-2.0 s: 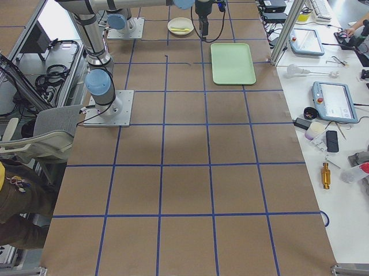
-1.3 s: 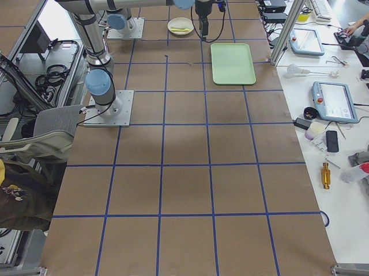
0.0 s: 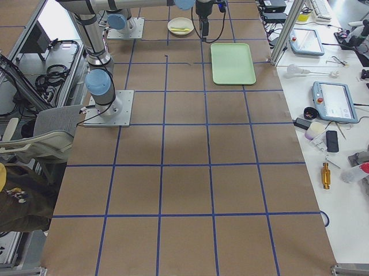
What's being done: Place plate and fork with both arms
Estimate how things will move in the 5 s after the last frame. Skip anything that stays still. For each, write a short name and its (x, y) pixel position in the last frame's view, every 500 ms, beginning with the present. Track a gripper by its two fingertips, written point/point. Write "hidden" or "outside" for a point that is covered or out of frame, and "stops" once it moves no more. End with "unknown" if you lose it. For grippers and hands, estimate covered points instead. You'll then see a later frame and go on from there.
cream round plate: (180, 26) (180, 26) (180, 26) (180, 26) (180, 26) (180, 26) (180, 26) (180, 26) (184, 24) (189, 23) (200, 27)
yellow plastic fork: (180, 29) (180, 29) (180, 29) (180, 29) (180, 29) (180, 29) (180, 29) (180, 29) (183, 29) (188, 28) (200, 32)
pale green spoon: (179, 27) (179, 27) (179, 27) (179, 27) (179, 27) (179, 27) (179, 27) (179, 27) (182, 26) (187, 25) (198, 29)
robot's left gripper: outside outside outside outside (187, 0)/(187, 6) (182, 12)/(183, 16) (181, 18)/(181, 22) (180, 22)/(180, 23) (181, 20)/(181, 21) (186, 15)/(186, 16) (194, 11)/(194, 11)

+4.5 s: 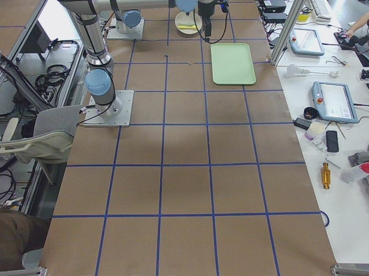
cream round plate: (189, 22) (200, 27) (211, 31) (223, 36) (228, 48) (230, 56) (231, 60) stops
yellow plastic fork: (188, 28) (199, 32) (210, 37) (222, 41) (227, 53) (230, 61) (230, 65) stops
pale green spoon: (186, 25) (197, 29) (208, 34) (219, 38) (224, 50) (227, 58) (227, 61) stops
robot's left gripper: (186, 16)/(186, 16) (194, 11)/(194, 11) (211, 11)/(211, 11) (221, 26)/(221, 27) (227, 41)/(227, 41) (227, 49)/(227, 50) (227, 51)/(228, 52) (228, 44)/(230, 46) (221, 18)/(223, 23) outside outside
robot's right gripper: (205, 31)/(207, 41) (205, 31)/(207, 41) (205, 31)/(207, 41) (205, 31)/(207, 42) (205, 31)/(207, 42) (205, 31)/(207, 42) (205, 32)/(207, 42) (205, 32)/(207, 42) (205, 32)/(207, 42) (213, 39)/(216, 49) (225, 53)/(228, 63)

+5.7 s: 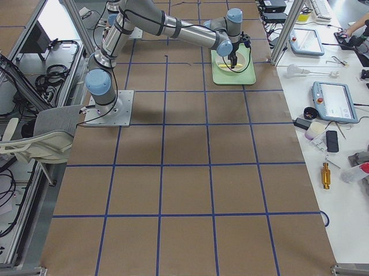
robot's right gripper: (230, 59)/(233, 68) (229, 61)/(232, 67) (228, 63)/(230, 68) (228, 64)/(229, 69) (228, 64)/(229, 69) (227, 64)/(229, 69) (227, 64)/(228, 69) (227, 65)/(228, 69) (226, 66)/(227, 69) (227, 65)/(227, 67) (233, 65)/(233, 68)

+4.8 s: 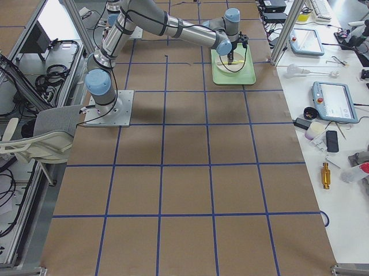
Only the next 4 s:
yellow plastic fork: (232, 62) (234, 72) (233, 75) (232, 76) stops
robot's right gripper: (229, 62)/(230, 65) (233, 72)/(233, 74) (228, 76)/(228, 78) (227, 76)/(227, 78) (228, 72)/(228, 79) (227, 60)/(227, 69) (220, 40)/(220, 50) (207, 34)/(208, 45) (204, 32)/(205, 43)

